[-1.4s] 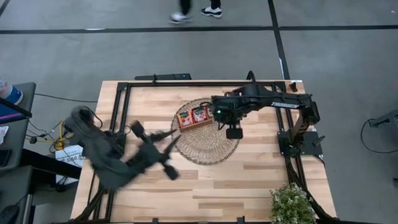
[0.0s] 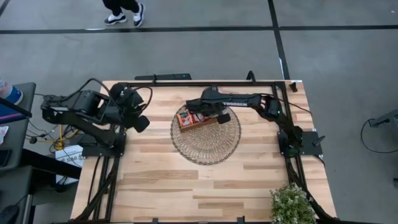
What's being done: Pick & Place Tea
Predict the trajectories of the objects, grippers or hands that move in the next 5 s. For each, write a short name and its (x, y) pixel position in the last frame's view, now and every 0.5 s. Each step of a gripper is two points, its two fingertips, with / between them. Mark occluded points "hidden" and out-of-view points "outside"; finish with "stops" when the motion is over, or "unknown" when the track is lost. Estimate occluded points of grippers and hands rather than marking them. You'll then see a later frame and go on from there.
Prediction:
robot's left gripper: (144, 102)/(146, 104) (144, 102)/(146, 104) (144, 101)/(146, 104) (144, 101)/(146, 104) (144, 102)/(146, 104) (144, 100)/(146, 103) (145, 108)/(146, 110) (153, 130)/(153, 131) (155, 136)/(154, 137) (155, 137)/(155, 138) (155, 129)/(155, 130)
robot's right gripper: (223, 102)/(223, 102) (220, 103)/(220, 103) (218, 114)/(218, 114) (227, 110)/(227, 110) (224, 111)/(223, 110) (221, 104)/(220, 101) (218, 109)/(218, 106) (236, 120)/(236, 116) (241, 136)/(240, 133) (241, 139)/(241, 137) (242, 144)/(241, 141)

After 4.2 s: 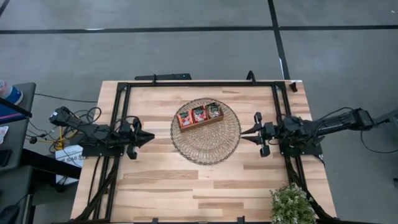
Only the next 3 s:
robot's left gripper: (155, 136)/(155, 138) (156, 136)/(156, 137) (154, 128)/(155, 129) stops

